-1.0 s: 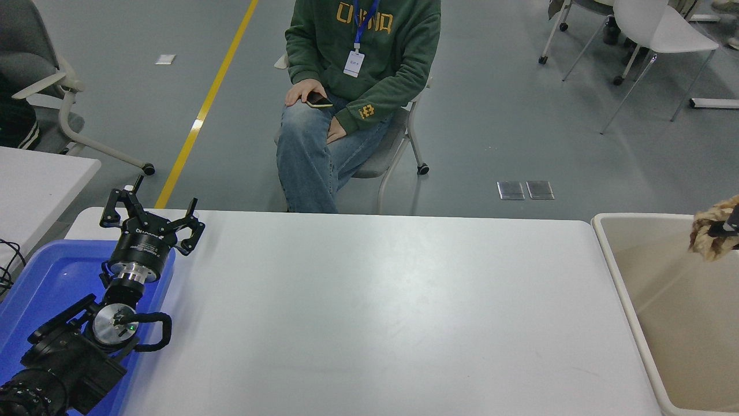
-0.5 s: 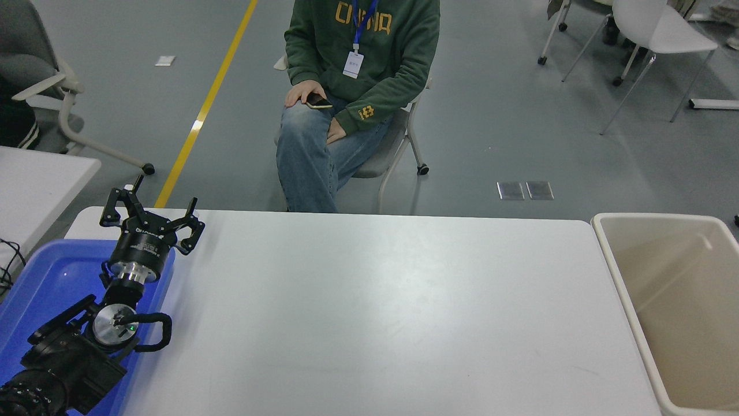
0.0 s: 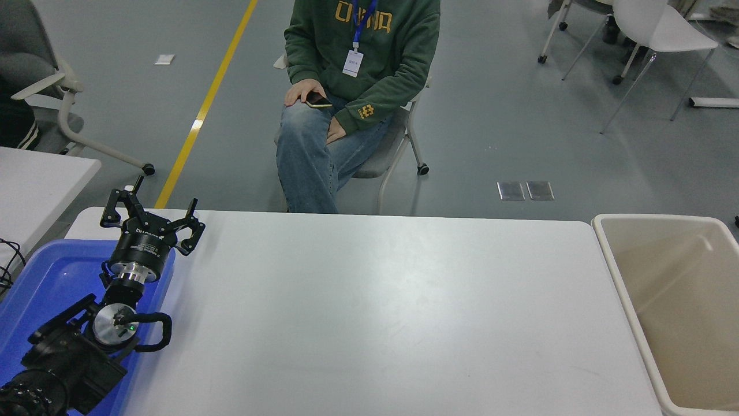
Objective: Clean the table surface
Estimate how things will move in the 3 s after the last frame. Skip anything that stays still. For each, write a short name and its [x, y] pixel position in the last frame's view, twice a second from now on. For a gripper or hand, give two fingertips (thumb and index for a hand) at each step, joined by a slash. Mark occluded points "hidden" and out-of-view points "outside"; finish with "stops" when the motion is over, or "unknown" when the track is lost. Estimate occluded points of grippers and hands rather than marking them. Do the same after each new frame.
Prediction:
left hand: [324, 95]/[304, 101] [324, 94]/[304, 100] [324, 95]/[304, 101] [325, 95]/[304, 101] [323, 99]/[300, 105] [309, 121]/[282, 128] [311, 136]/[281, 144]
robot's right gripper: outside [730, 250]/[738, 255] [690, 255]/[738, 286] [694, 251]/outside [653, 214]/[676, 255] [556, 183]/[554, 228] [500, 171]/[474, 210]

